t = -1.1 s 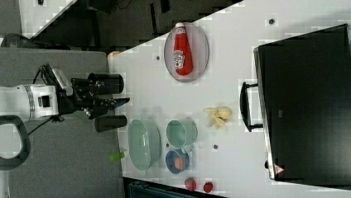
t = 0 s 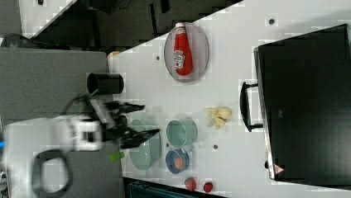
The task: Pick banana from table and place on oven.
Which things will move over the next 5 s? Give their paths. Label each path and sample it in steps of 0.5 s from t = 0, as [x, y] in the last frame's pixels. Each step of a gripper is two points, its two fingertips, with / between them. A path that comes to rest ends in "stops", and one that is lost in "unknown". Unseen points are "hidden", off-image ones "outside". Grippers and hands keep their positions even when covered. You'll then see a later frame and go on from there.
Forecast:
yellow plush peeled banana: [219, 116] [219, 116] [219, 116] [219, 115] [218, 115] [187, 111] [155, 107] [136, 104] [201, 110] [267, 116] [317, 120]
black robot gripper: [145, 107]/[160, 130] [170, 108]/[183, 128] [194, 110]/[207, 127] [204, 112]/[213, 124] [209, 115]/[213, 120] [176, 112]/[182, 117] [143, 108]/[150, 115] [122, 105]/[129, 113] [185, 106]/[193, 121] [249, 106]/[257, 129] [278, 108]/[288, 136]

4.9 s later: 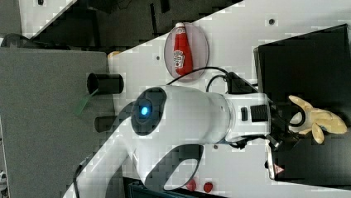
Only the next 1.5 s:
black robot gripper: [297, 107]/[306, 136] [216, 111]/[229, 138] [137, 113]/[155, 140] [98, 103]/[109, 125]

